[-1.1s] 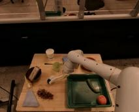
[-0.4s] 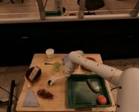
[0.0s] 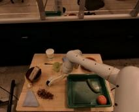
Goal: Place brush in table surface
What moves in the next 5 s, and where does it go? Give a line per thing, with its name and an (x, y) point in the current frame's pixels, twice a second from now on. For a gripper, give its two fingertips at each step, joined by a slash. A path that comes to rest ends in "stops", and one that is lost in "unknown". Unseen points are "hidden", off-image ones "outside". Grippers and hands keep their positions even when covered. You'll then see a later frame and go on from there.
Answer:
white dish brush: (54, 80) (53, 84) (54, 85) stops
robot's right gripper: (61, 81)/(58, 74) (61, 83)/(55, 72) stops

